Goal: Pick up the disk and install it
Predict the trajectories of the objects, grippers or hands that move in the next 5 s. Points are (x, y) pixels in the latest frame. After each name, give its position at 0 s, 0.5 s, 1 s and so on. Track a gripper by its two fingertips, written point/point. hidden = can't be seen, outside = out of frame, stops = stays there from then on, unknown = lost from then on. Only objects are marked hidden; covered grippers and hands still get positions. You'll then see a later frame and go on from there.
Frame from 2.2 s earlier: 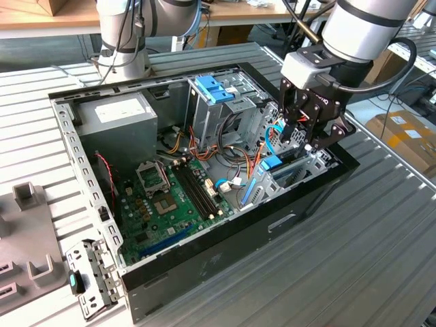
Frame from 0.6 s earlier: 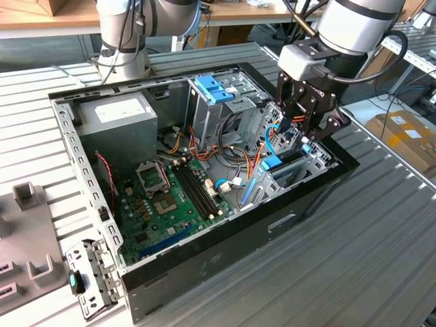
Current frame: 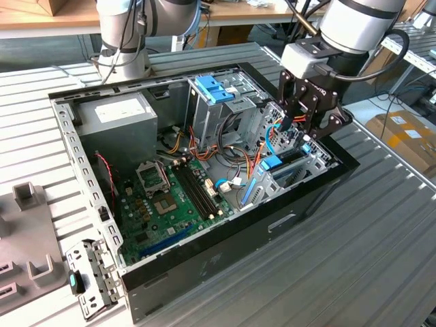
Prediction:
gripper: (285, 129)/(299, 144) (285, 127)/(299, 141) (287, 122)/(301, 136) (288, 121)/(302, 135) (288, 126)/(302, 140) (287, 129)/(301, 143) (287, 129)/(301, 143) (286, 130)/(299, 144) (287, 131)/(301, 145) stops

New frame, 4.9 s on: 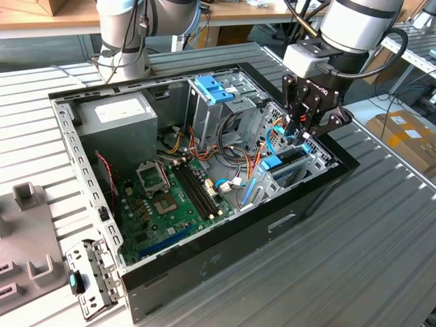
gripper: (288, 131)/(302, 144) (293, 137)/(296, 139) stops

